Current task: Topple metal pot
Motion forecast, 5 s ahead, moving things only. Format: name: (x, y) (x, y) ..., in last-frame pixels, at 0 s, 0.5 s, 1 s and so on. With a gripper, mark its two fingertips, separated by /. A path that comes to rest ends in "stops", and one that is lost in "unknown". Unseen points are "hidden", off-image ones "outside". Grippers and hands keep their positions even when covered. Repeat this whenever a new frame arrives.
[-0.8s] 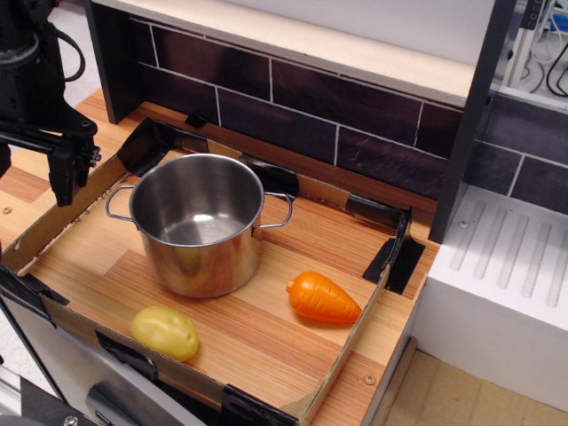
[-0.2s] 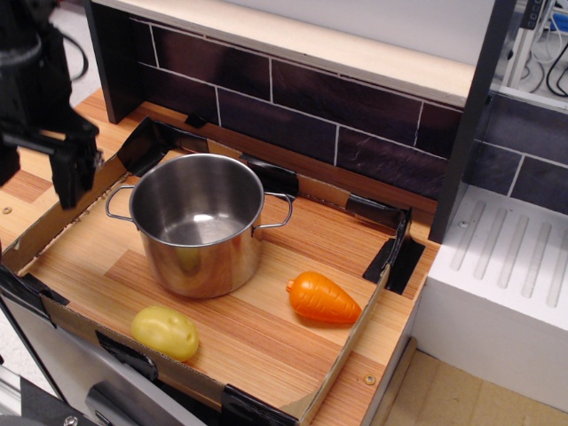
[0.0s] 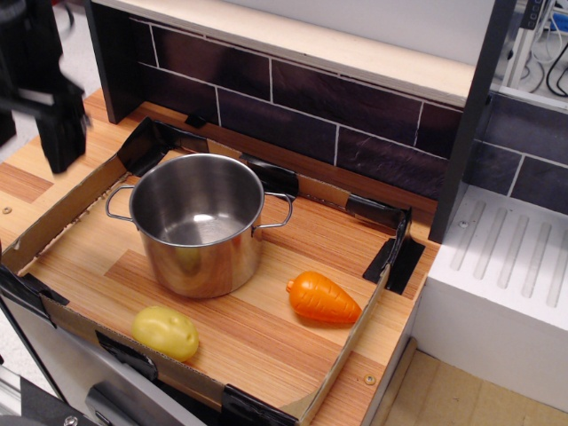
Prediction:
metal pot: (199, 225) (199, 225) (199, 225) (199, 225) (199, 225) (206, 207) (195, 177) (175, 171) (169, 191) (178, 200) (187, 199)
black robot gripper: (59, 171)/(1, 146) (103, 134)/(58, 100) (167, 171)/(135, 123) (188, 189)/(163, 152) (186, 186)/(175, 168) (180, 165)/(174, 157) (167, 137)/(162, 131) (144, 132)/(140, 126) (144, 160)/(141, 154) (158, 182)/(137, 149) (169, 192)/(130, 132)

